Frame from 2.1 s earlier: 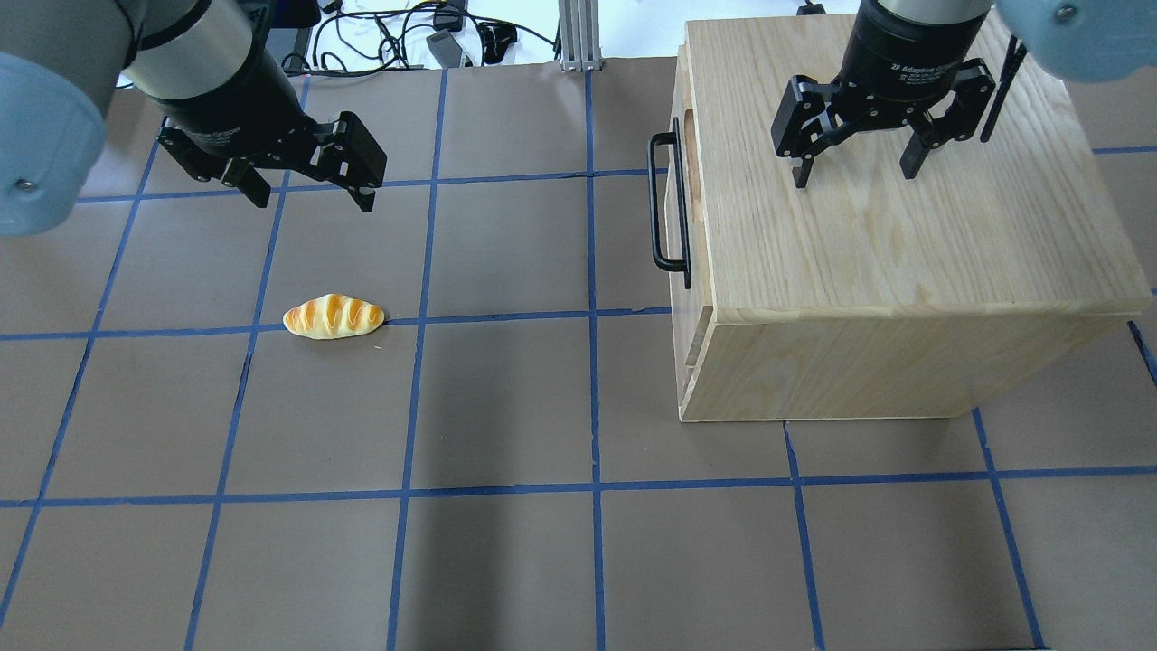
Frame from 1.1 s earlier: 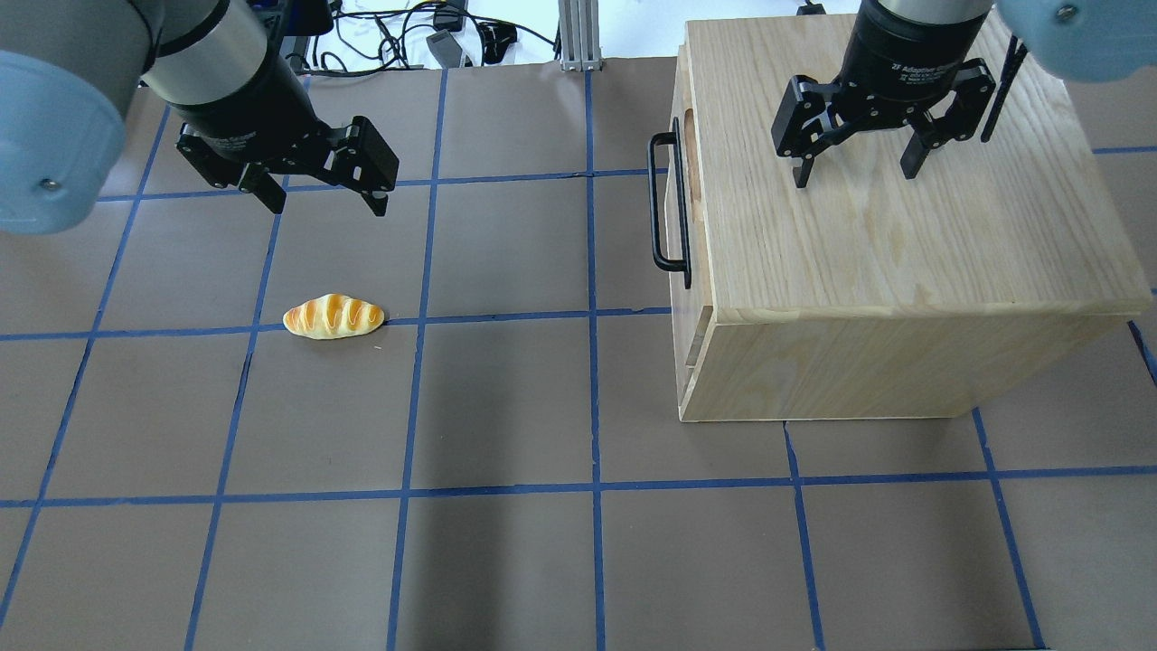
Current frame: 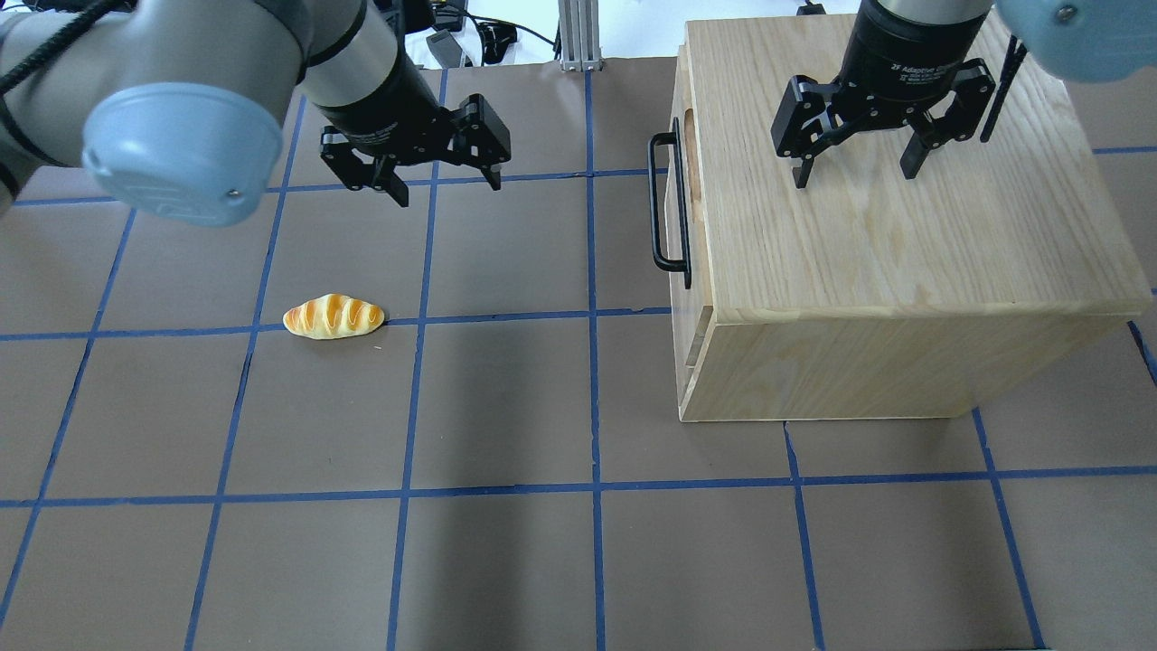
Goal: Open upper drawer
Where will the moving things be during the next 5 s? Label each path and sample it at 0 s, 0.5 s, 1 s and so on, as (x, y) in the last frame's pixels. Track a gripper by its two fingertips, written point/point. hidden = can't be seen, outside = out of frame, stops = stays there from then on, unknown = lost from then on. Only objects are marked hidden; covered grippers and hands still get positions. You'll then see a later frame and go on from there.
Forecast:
wooden upper drawer with black handle: (795, 193) (795, 193) (795, 193) (795, 193) (795, 193) (795, 193) (795, 193) (791, 193) (786, 193) (782, 193) (755, 193)
robot's left gripper: (446, 200)/(528, 181) (551, 217)/(628, 187) (582, 227)/(657, 197) (590, 233)/(665, 204) (592, 235)/(666, 208) (592, 229)/(667, 204) (592, 232)/(665, 209) (592, 233)/(665, 212) (588, 234)/(661, 217) (578, 230)/(653, 218) (554, 229)/(628, 226)

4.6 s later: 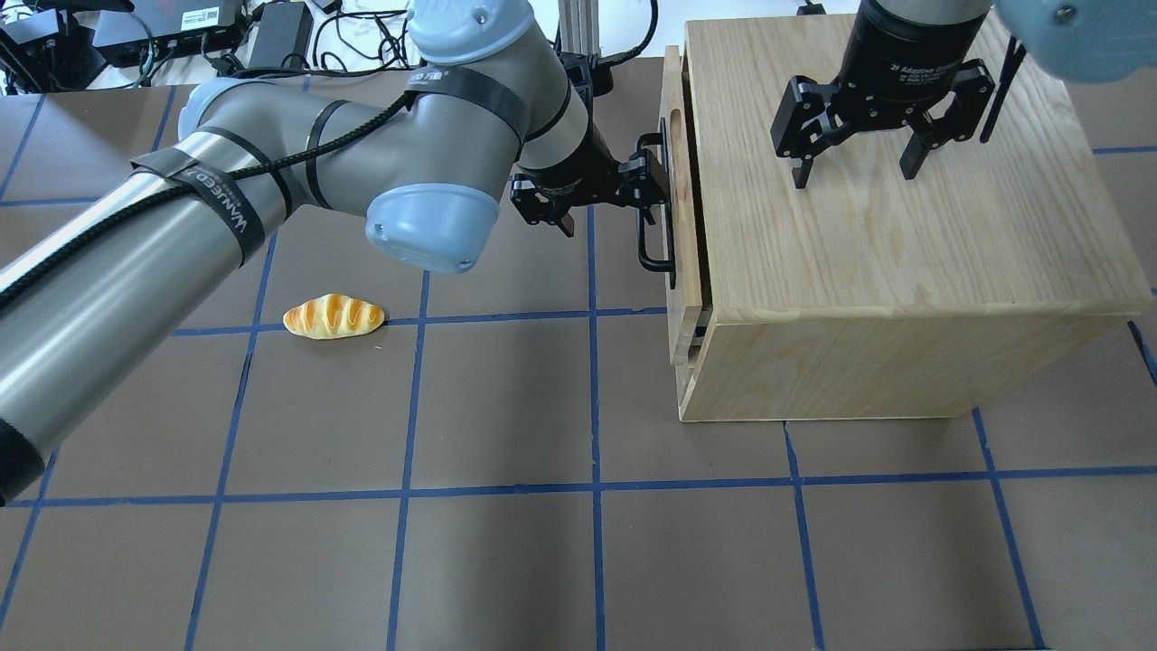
wooden upper drawer with black handle: (781, 193) (751, 193) (722, 193) (685, 193) (660, 193) (633, 193) (620, 194) stops
robot's left gripper: (577, 230)/(651, 218) (550, 228)/(624, 225) (519, 221)/(592, 219) (486, 215)/(558, 214) (459, 212)/(529, 209) (438, 209)/(508, 204) (427, 207)/(497, 201) (430, 215)/(502, 209) (403, 211)/(479, 205) (276, 194)/(362, 195) (207, 185)/(307, 189)

